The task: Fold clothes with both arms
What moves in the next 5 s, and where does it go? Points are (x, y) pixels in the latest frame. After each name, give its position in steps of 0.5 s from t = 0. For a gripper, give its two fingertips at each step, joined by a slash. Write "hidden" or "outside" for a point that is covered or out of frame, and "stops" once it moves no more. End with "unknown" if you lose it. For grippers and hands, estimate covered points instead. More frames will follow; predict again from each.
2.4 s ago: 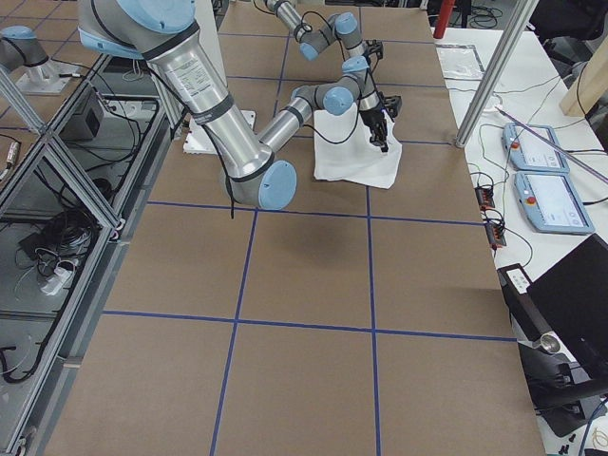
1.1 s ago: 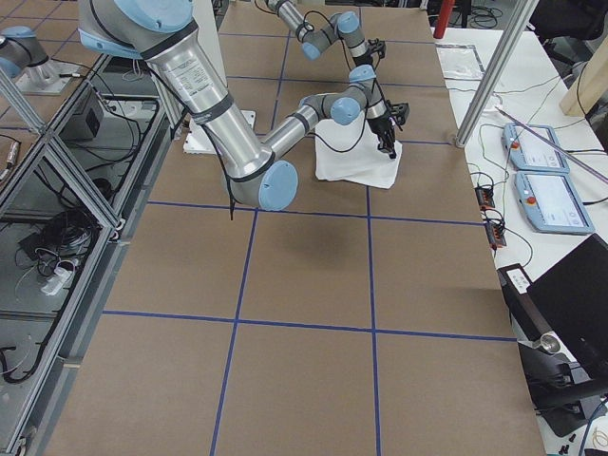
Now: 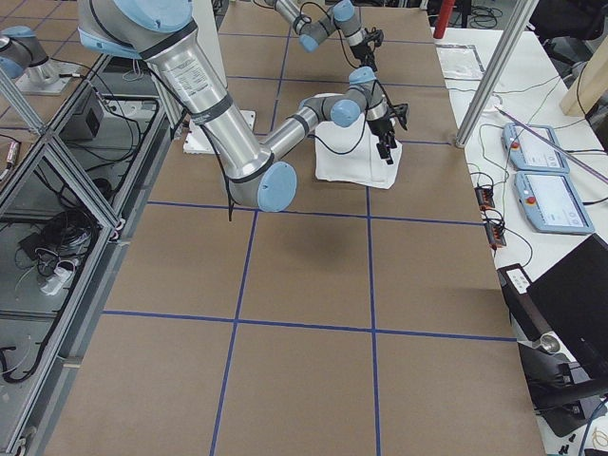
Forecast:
white cloth garment: (357, 142) (357, 142) (357, 142) (357, 142) (354, 134) (354, 127) (369, 121) (384, 115) stops
robot's left gripper: (374, 74)/(371, 85) (347, 81)/(344, 88) (328, 94)/(326, 101) (324, 100)/(323, 103) (320, 92)/(320, 92) (350, 78)/(350, 78) (397, 75)/(397, 76) (412, 70)/(411, 74) (398, 56)/(394, 67) (391, 56)/(390, 65) (390, 57)/(389, 66)
robot's right gripper: (394, 150)/(391, 164) (393, 148)/(390, 163) (391, 148)/(388, 164) (391, 148)/(388, 163) (390, 148)/(387, 163) (389, 147)/(386, 163) (386, 146)/(384, 161) (383, 144)/(380, 159) (386, 128)/(382, 144) (387, 125)/(384, 138) (386, 132)/(384, 142)

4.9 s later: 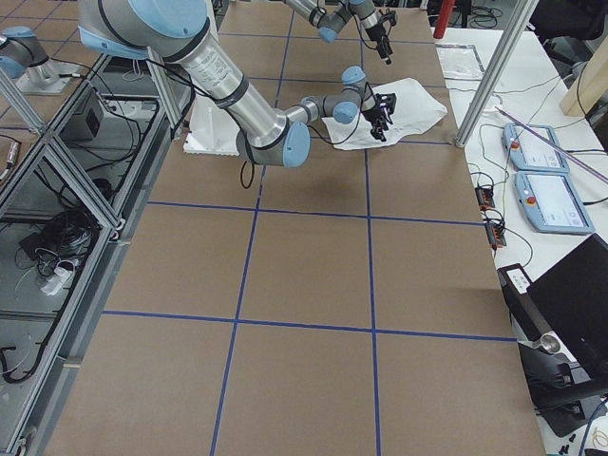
white cloth garment: (384, 115) (384, 115) (384, 115) (384, 115) (384, 115) (384, 115) (380, 119) (367, 127) (357, 134) stops
robot's right gripper: (386, 131)/(384, 142) (386, 135)/(385, 145) (386, 138)/(384, 147) (385, 139)/(384, 147) (384, 140)/(384, 146) (384, 144)/(384, 144) (379, 143)/(379, 143) (348, 146)/(348, 146) (330, 150)/(330, 150) (330, 154)/(330, 155) (343, 142)/(343, 154)

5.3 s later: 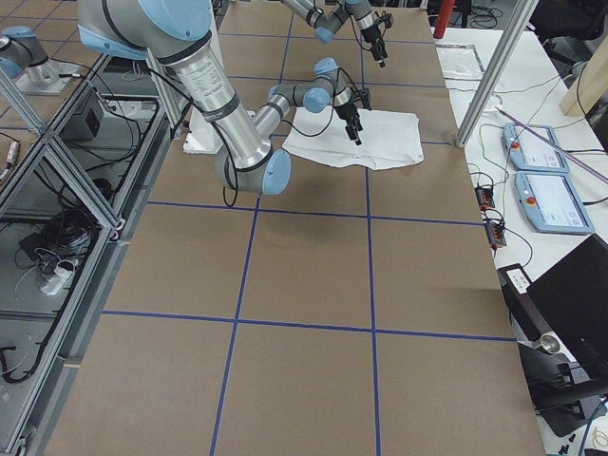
robot's right gripper: (360, 132)/(359, 145) (377, 131)/(376, 141) (378, 142)/(378, 150) (379, 148)/(379, 155) (379, 154)/(380, 159) (381, 177)/(385, 180) (388, 167)/(392, 173) (390, 139)/(392, 147) (385, 143)/(386, 152) (383, 150)/(384, 158) (381, 154)/(383, 160)

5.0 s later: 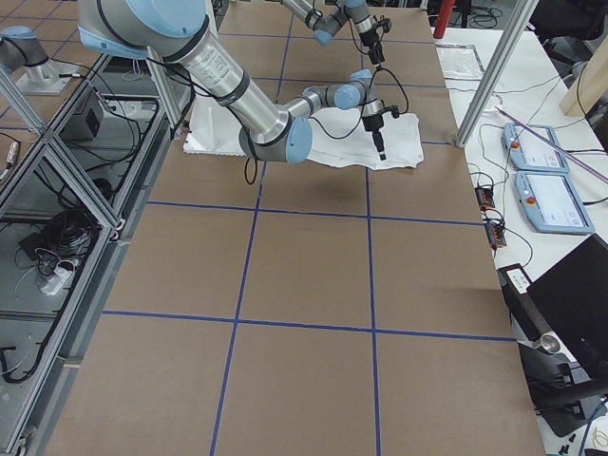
robot's right gripper: (381, 155)/(383, 161) (379, 170)/(384, 174) (381, 168)/(386, 173) (361, 140)/(362, 149) (348, 144)/(347, 152) (346, 149)/(345, 155) (352, 145)/(351, 152) (352, 151)/(352, 158) (350, 157)/(351, 162) (344, 170)/(346, 175) (341, 153)/(342, 163)

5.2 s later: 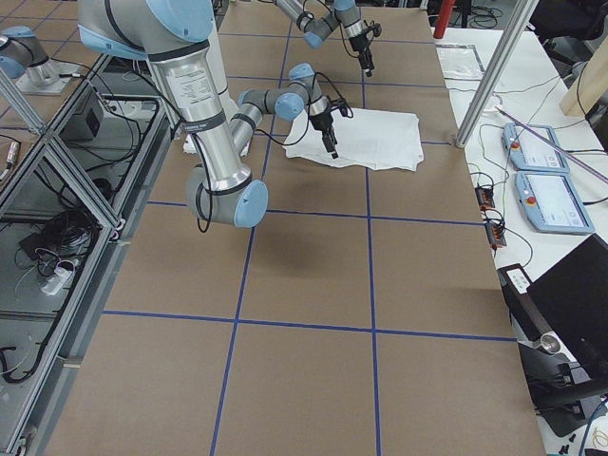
robot's left gripper: (372, 71)/(369, 78) (338, 73)/(335, 76) (322, 82)/(321, 86) (311, 93)/(309, 96) (302, 101)/(300, 106) (299, 107)/(297, 111) stops
robot's right gripper: (336, 146)/(336, 159) (316, 132)/(312, 150) (308, 130)/(301, 149) (306, 132)/(301, 152) (306, 132)/(300, 152) (306, 133)/(300, 153) (306, 133)/(300, 153) (304, 133)/(298, 153) (301, 135)/(292, 152) (296, 138)/(285, 151) (295, 140)/(284, 151)

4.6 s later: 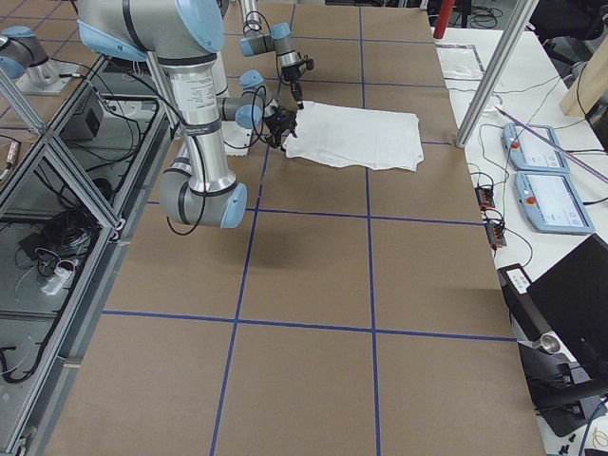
white cloth garment: (355, 136) (355, 136) (355, 136) (355, 136) (355, 136) (356, 136) (354, 135) (342, 132) (329, 129) (317, 127) (317, 129)
robot's left gripper: (302, 111)/(301, 111) (302, 110)/(302, 111) (302, 110)/(302, 110) (302, 110)/(302, 110) (302, 110)/(302, 110) (302, 110)/(302, 110) (302, 110)/(302, 110) (301, 109)/(301, 109) (295, 94)/(295, 94) (277, 72)/(277, 72) (294, 75)/(294, 75)
robot's right gripper: (295, 139)/(284, 151) (294, 140)/(284, 151) (293, 140)/(283, 151) (292, 142)/(284, 150) (291, 142)/(285, 149) (291, 143)/(287, 146) (293, 141)/(293, 142) (296, 140)/(295, 140) (286, 127)/(285, 128) (268, 110)/(268, 110) (290, 109)/(290, 110)

